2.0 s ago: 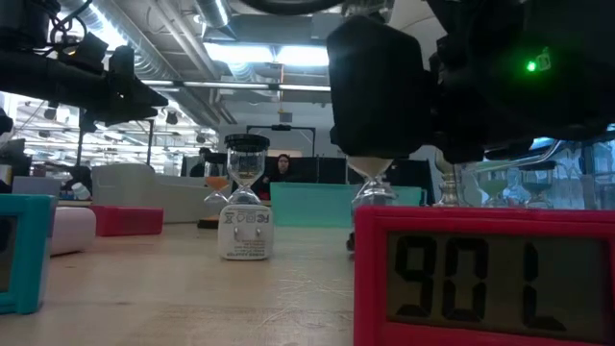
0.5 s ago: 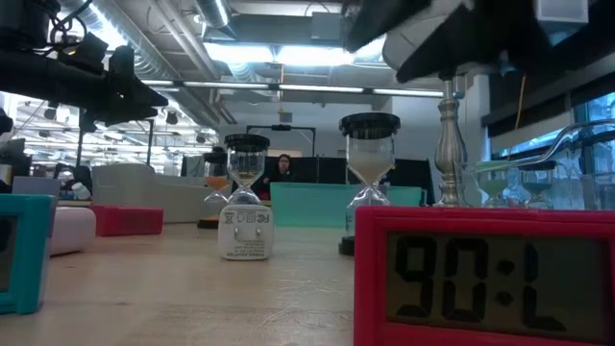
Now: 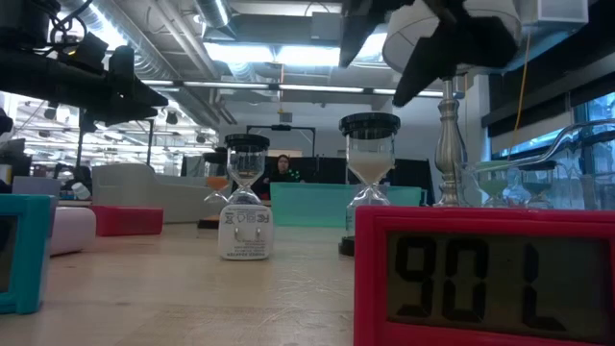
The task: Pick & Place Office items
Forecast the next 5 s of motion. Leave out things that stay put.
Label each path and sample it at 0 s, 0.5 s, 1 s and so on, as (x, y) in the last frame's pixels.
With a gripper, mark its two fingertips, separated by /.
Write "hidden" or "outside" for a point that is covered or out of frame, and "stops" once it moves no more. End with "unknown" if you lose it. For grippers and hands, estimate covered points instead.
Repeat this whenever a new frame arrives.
black-capped hourglass with white sand: (370, 185) (370, 185) (370, 185) (368, 185) (370, 163) (456, 144) (565, 125) (585, 145) (584, 175) (592, 189) (599, 190)
robot's right gripper: (344, 66)/(396, 106) (334, 96)/(387, 132) (328, 121)/(382, 153) (333, 139)/(378, 164) (341, 135)/(377, 156) (445, 25)/(468, 44) (538, 75)/(564, 79) (570, 166)/(603, 166) (554, 174)/(586, 174) (558, 168)/(599, 165) (474, 58)/(508, 78)

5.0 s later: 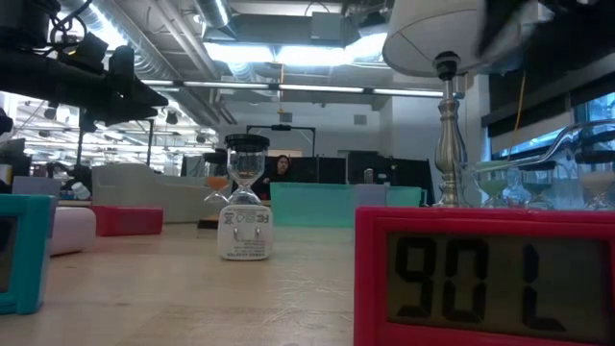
lavender power adapter: (370, 210) (370, 210) (370, 210) (370, 210) (369, 209) (368, 187) (370, 135) hidden hidden hidden hidden
robot's right gripper: (474, 58)/(508, 78) (361, 104)/(400, 130) (341, 143)/(384, 168) (336, 177)/(386, 195) (341, 204)/(383, 216) (343, 198)/(364, 204) (350, 126)/(366, 128) (361, 147)/(373, 145) (360, 192)/(372, 192) (360, 196)/(372, 197) (359, 197)/(374, 198)

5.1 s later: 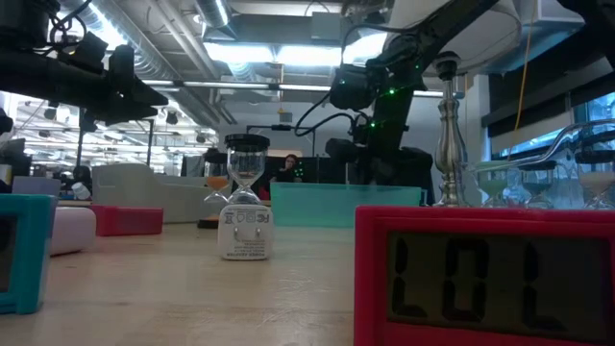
pale gray power adapter: hidden hidden hidden hidden hidden hidden hidden hidden (370, 120) (342, 146) hidden
robot's right gripper: (359, 197)/(374, 198) (349, 171)/(368, 174) (375, 138)/(393, 142) (424, 138)/(437, 146) (455, 197)/(464, 195) (471, 236)/(482, 225) (472, 246)/(482, 235) (465, 231)/(470, 225) (350, 119)/(362, 115) (319, 135)/(335, 137) (315, 194)/(330, 193)

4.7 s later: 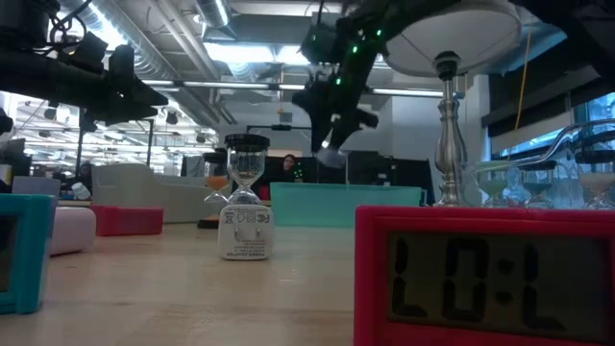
robot's right gripper: (314, 151)/(330, 153) (321, 205)/(335, 202) (327, 207)/(338, 203) (332, 194)/(349, 189) (345, 116)/(359, 118) (390, 34)/(400, 57) (470, 50)/(490, 82) (538, 73)/(469, 118) outside outside outside

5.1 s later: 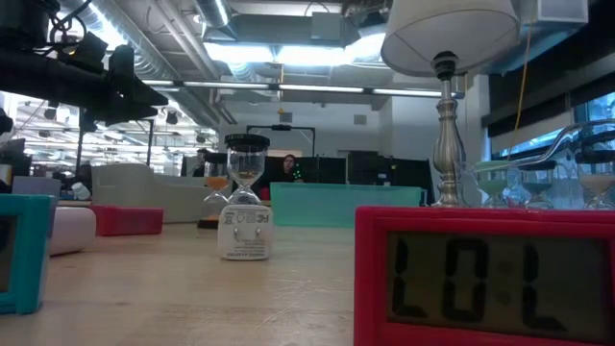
small red digital clock: hidden hidden hidden (496, 121) (346, 131) (332, 154) (319, 177) (318, 198) (321, 209) stops
robot's right gripper: outside outside outside (486, 120)/(469, 116) (336, 130)/(343, 121) (331, 170)/(341, 164) (300, 181)/(310, 178) (306, 196)/(315, 194) (308, 198)/(322, 193) (305, 127)/(321, 126) outside/(435, 41)

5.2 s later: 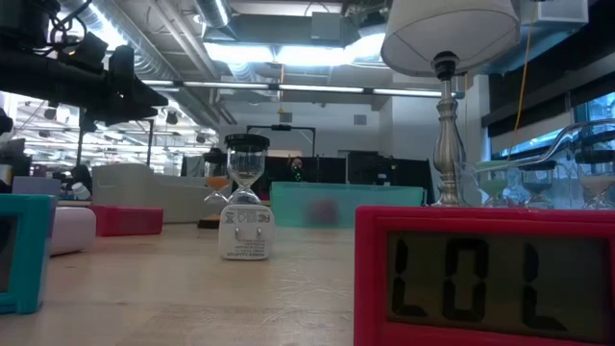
robot's left gripper: (158, 112)/(168, 104) (158, 112)/(168, 103) (158, 112)/(168, 103) (158, 112)/(168, 103) (158, 112)/(168, 103) (158, 112)/(168, 103) (158, 112)/(168, 103) (173, 62)/(166, 40) outside (182, 79)/(177, 46) (198, 81)/(196, 50)
robot's right gripper: outside/(540, 4) outside outside outside outside outside outside (442, 77)/(444, 91) outside (259, 36)/(267, 38) outside/(230, 6)

